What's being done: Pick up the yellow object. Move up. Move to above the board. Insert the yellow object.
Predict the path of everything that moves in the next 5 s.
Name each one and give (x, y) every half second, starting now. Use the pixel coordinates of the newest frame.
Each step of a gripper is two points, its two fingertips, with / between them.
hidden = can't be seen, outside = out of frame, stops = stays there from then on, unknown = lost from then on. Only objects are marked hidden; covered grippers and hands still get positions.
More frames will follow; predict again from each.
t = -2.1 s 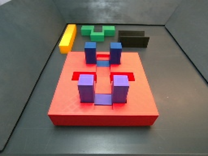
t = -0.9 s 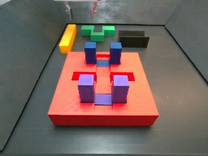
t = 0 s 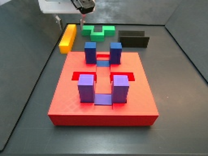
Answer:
yellow bar: (68, 38) (68, 38) (68, 38) (68, 38) (67, 38) (66, 39) (66, 39) (64, 31) (61, 16) (55, 1) hidden
gripper: (81, 29)/(62, 29) (79, 32)/(60, 32) (79, 36)/(60, 35) (77, 37)/(59, 36) (71, 38)/(63, 37) (71, 38)/(63, 38) (71, 39)/(63, 38) (72, 39)/(63, 38) (69, 24)/(60, 23) outside outside

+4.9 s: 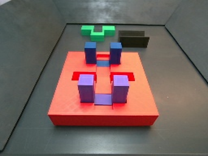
yellow bar: hidden hidden hidden hidden hidden hidden (111, 48) (108, 59) (106, 59) (104, 59) (103, 61)
gripper: outside outside outside outside (131, 7)/(112, 7) (124, 30)/(106, 30) (118, 43)/(100, 43) (115, 53)/(99, 52) (114, 53)/(97, 52) (111, 54)/(95, 53) (111, 54)/(95, 53)

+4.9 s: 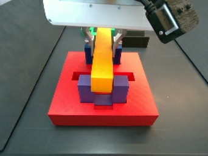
yellow bar: (103, 60) (103, 64) (103, 69) (106, 73) (105, 76) (104, 78) stops
gripper: (111, 54)/(95, 53) (110, 55)/(94, 55) (109, 63)/(93, 62) (114, 67)/(99, 66) (111, 70)/(97, 69) (110, 74)/(95, 72) stops

